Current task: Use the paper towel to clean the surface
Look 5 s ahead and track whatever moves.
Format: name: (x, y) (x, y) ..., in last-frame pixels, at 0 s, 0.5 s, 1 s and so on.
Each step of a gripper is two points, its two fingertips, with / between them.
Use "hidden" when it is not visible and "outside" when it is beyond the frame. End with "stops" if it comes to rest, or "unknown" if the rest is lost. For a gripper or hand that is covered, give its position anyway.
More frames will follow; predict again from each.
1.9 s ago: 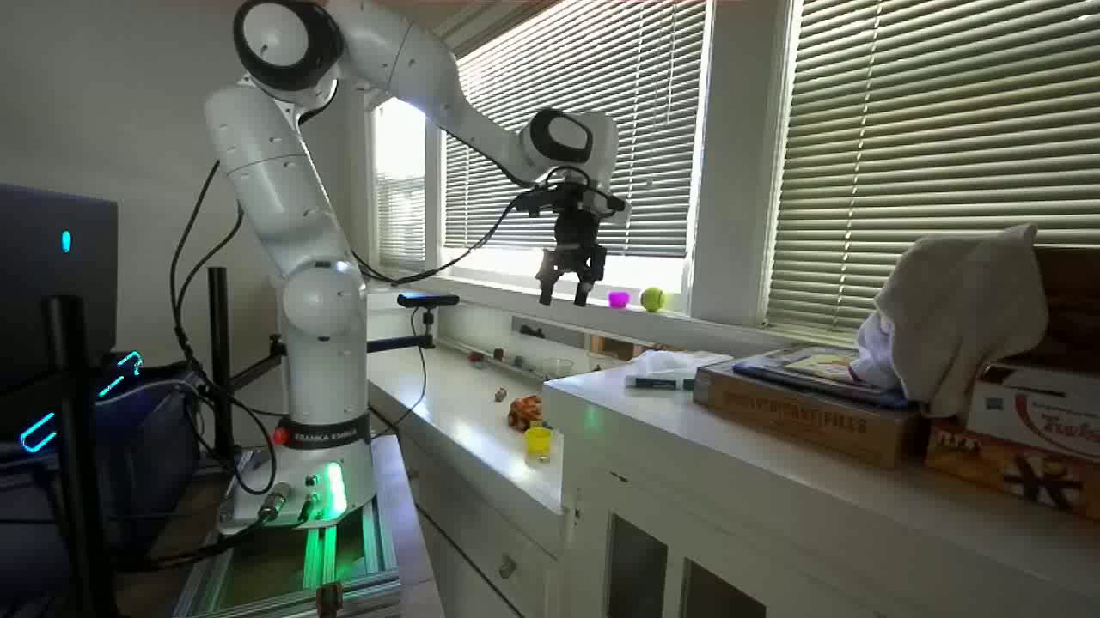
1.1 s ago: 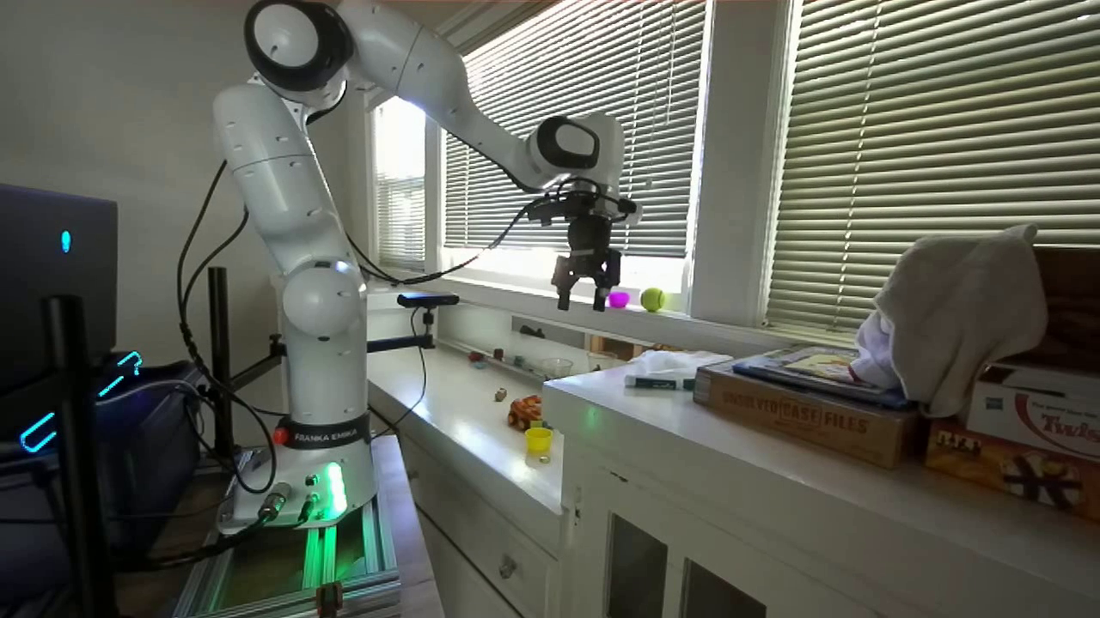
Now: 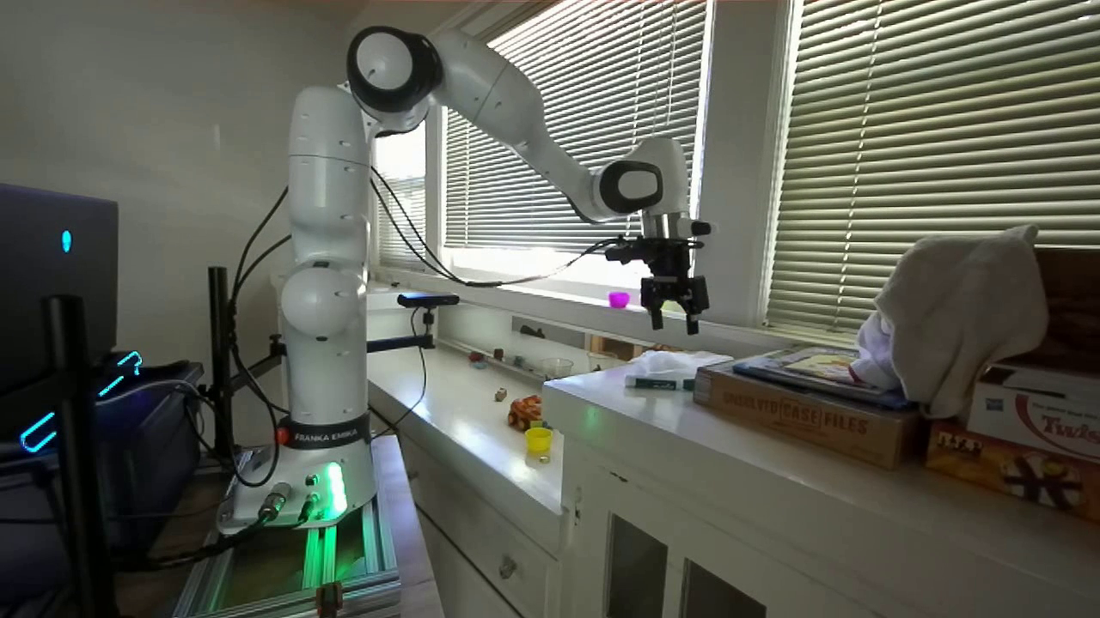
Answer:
white paper towel: (676, 364) (676, 364) (676, 364) (676, 364) (675, 363) (672, 358) (668, 354) (639, 342) (588, 350) (574, 374) hidden
gripper: (692, 332)/(660, 329) (696, 348)/(665, 341) (699, 357)/(668, 349) (698, 360)/(668, 351) (698, 364)/(669, 355) (691, 366)/(678, 362) (680, 355)/(680, 355) (633, 332)/(633, 332) (586, 337)/(586, 337) (579, 367)/(578, 367) (588, 402)/(587, 402)

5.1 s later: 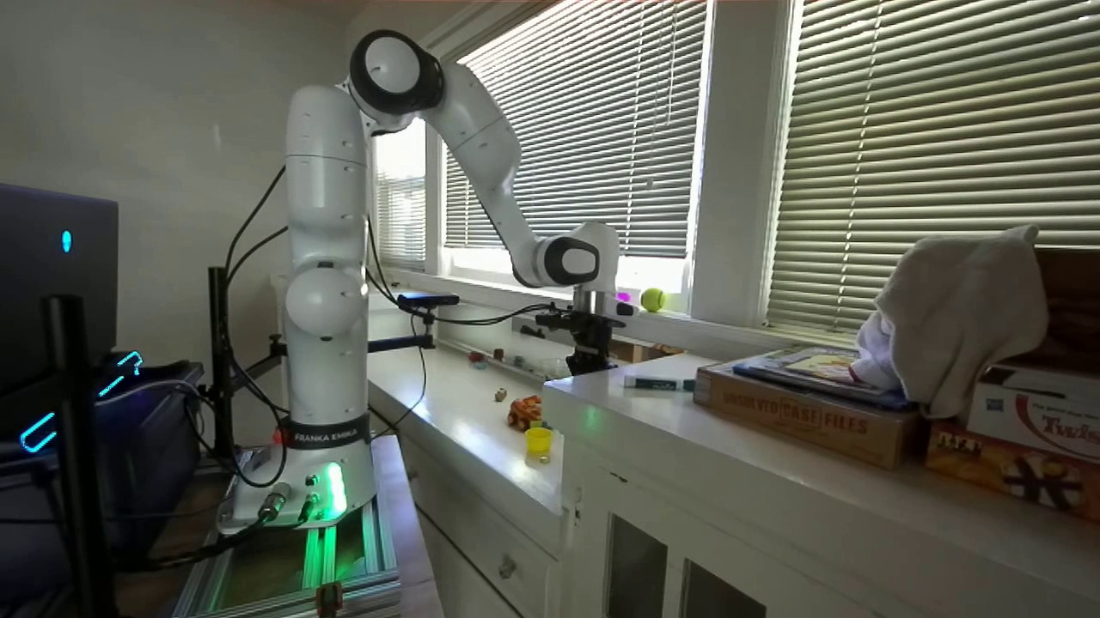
gripper: (590, 405)/(590, 404) (583, 407)/(583, 406) (592, 396)/(592, 396) (595, 409)/(594, 409) (604, 431)/(604, 431) (608, 439)/(608, 439) (607, 441)/(607, 441) (606, 449)/(606, 449) (608, 459)/(607, 459) (614, 457)/(614, 457) (626, 449)/(625, 449)

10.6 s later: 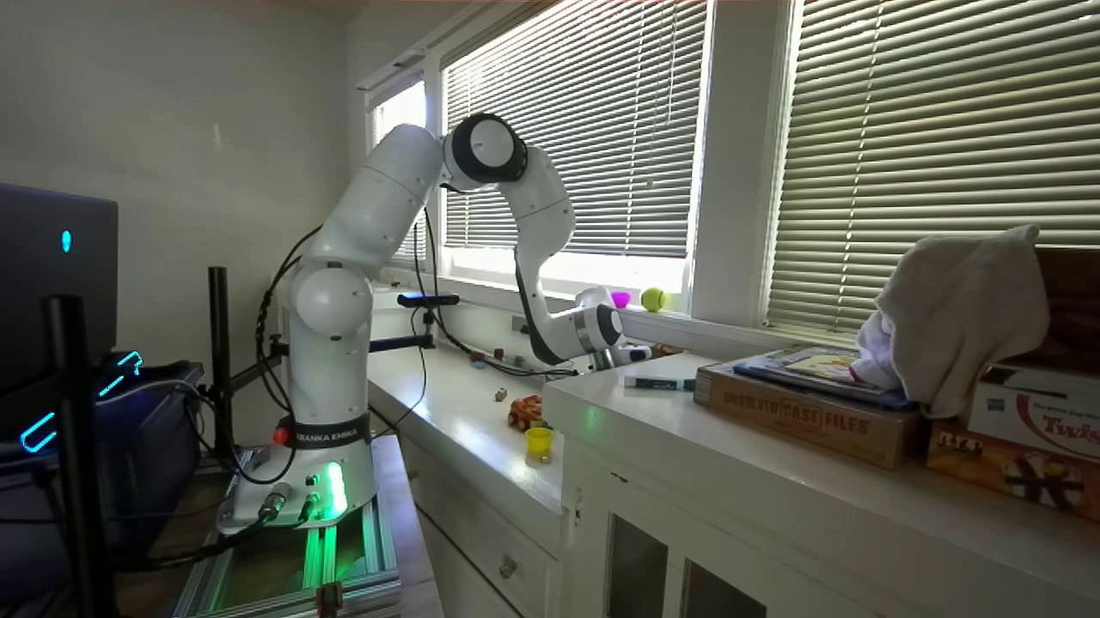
white paper towel: hidden hidden hidden hidden hidden hidden hidden (631, 360) (662, 343) (679, 351) (681, 356)
gripper: (638, 445)/(637, 445) (644, 444)/(644, 444) (640, 443)/(639, 442) (631, 442)/(631, 442) (628, 439)/(628, 439) (621, 405)/(621, 405) (615, 374)/(615, 374) (628, 350)/(627, 350) (678, 322)/(678, 322) (686, 345)/(686, 345) (698, 365)/(694, 365)

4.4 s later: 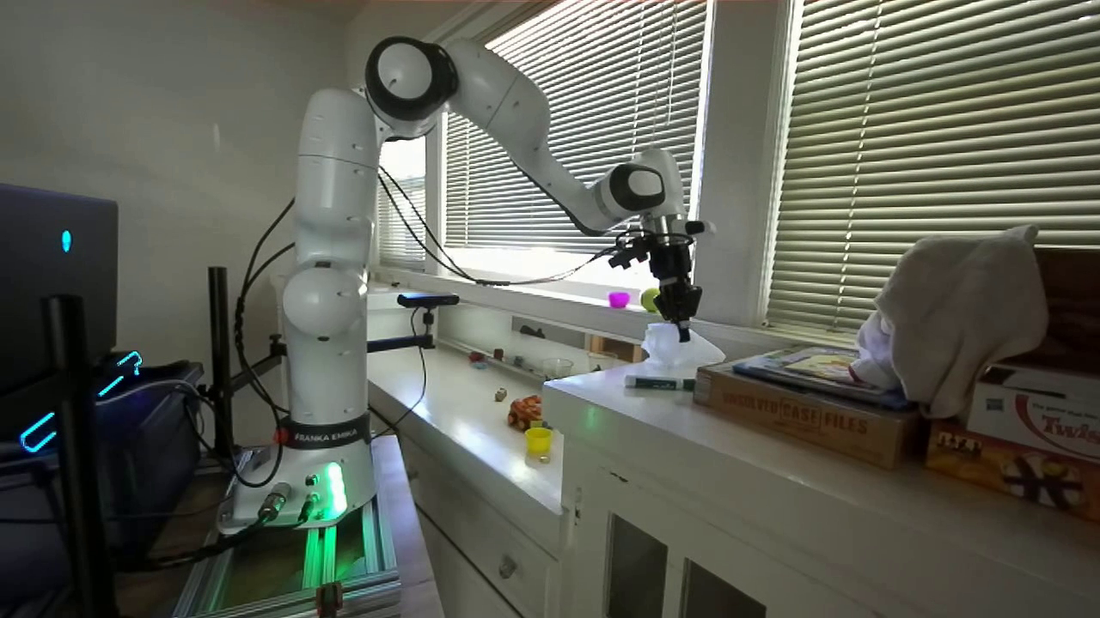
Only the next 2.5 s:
gripper: (685, 339)/(685, 339) (696, 367)/(694, 367) (698, 339)/(683, 341) (677, 304)/(651, 308) (623, 297)/(599, 296) (619, 296)/(596, 294)

